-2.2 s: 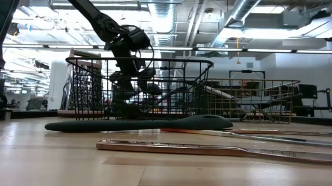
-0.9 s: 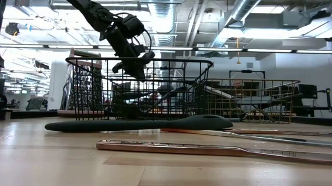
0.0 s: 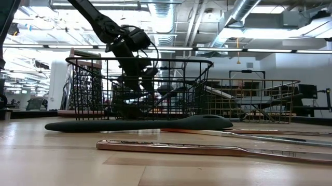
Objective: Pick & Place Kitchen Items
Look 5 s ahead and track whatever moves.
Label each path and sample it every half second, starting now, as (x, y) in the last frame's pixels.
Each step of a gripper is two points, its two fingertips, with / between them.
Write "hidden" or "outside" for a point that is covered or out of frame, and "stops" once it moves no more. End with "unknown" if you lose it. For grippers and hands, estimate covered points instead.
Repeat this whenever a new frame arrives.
dark grey spatula: (155, 94) (156, 96) (158, 101) stops
robot's left gripper: (143, 94)/(152, 93) (144, 96)/(144, 96) (146, 82)/(146, 82) (147, 71)/(147, 71) (151, 48)/(156, 41) outside outside outside outside (84, 31)/(73, 12) (62, 52)/(43, 31)
robot's right gripper: outside outside outside outside outside outside/(258, 13) (243, 20)/(232, 45) (230, 82)/(230, 96) (216, 24)/(213, 49) outside outside

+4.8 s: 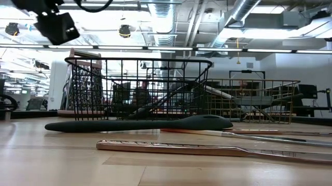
dark slotted spoon: (139, 124) (139, 124) (139, 124) (139, 124) (139, 121) (140, 108) (141, 95) (141, 84) hidden (136, 3) (139, 48)
black wire basket: (139, 91) (147, 91) (163, 91) stops
orange-handled knife: (248, 137) (248, 137) (248, 137) (248, 137) (246, 137) (236, 137) (227, 138) (219, 138) stops
slim copper utensil: (279, 133) (279, 133) (279, 133) (279, 133) (278, 133) (271, 132) (263, 132) (256, 131) (251, 131) stops
robot's left gripper: (62, 42)/(45, 17) (79, 83)/(62, 72) (75, 106)/(58, 96) (75, 81)/(64, 66) (78, 119)/(69, 119) (75, 142)/(69, 146) (67, 139)/(64, 139) (52, 67)/(47, 61) outside (123, 7)/(124, 2) (128, 49)/(130, 45)

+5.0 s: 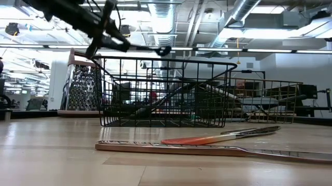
dark slotted spoon: (139, 48) (135, 68) (132, 73) (131, 74) (132, 77) (132, 82) (132, 88) (132, 93) stops
robot's left gripper: (128, 49)/(130, 45) (122, 63)/(124, 60) (119, 66)/(121, 63) (118, 67)/(121, 63) (119, 71)/(121, 67) (119, 71)/(123, 65) (118, 71)/(126, 59) (122, 62)/(128, 50) (120, 42)/(124, 28) (118, 11)/outside outside

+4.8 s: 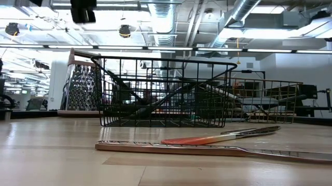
robot's left gripper: outside outside outside outside (117, 14)/(117, 14) (120, 46)/(120, 45) (127, 53)/(127, 53) (102, 55)/(102, 55) (109, 82)/(109, 82) (106, 81)/(106, 81) outside
robot's right gripper: outside outside outside outside outside outside/(280, 0) outside/(286, 20) outside/(302, 14) outside/(298, 11) outside/(289, 4) outside/(298, 32)

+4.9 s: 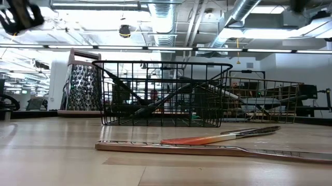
orange-handled knife: (219, 138) (219, 138) (219, 138) (219, 138) (227, 138) (244, 135) (257, 134) (257, 138) stops
robot's left gripper: outside outside outside outside outside outside outside outside outside outside (147, 43)/(131, 10)
robot's right gripper: outside/(293, 12) (308, 49)/(253, 56) (243, 100)/(200, 96) (215, 134)/(190, 125) (221, 154)/(212, 150) (222, 134)/(219, 133) (233, 120)/(233, 120) (245, 62)/(240, 64) (290, 16)/(268, 34) outside/(280, 13) outside/(292, 12)

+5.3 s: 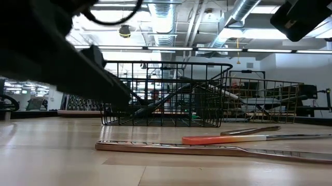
copper knife: (217, 151) (217, 151) (215, 149) (206, 146) (196, 143) (187, 140) (187, 138) (186, 137) (186, 137) (186, 137) (184, 136)
robot's left gripper: (131, 103)/(114, 92) (132, 164)/(120, 179) outside (106, 171)/(106, 171) (101, 161)/(100, 161) (110, 151)/(110, 151) (119, 147)/(119, 147) (119, 147)/(119, 147) (120, 147)/(120, 147) (121, 146)/(121, 146) (123, 143)/(123, 143)
robot's right gripper: outside/(293, 12) outside/(293, 11) outside/(294, 10) outside/(292, 7) outside/(291, 10) (298, 5)/(274, 20) (254, 78)/(227, 79) (190, 110)/(173, 99) (158, 115)/(153, 106) (158, 140)/(155, 131) (164, 142)/(163, 140)

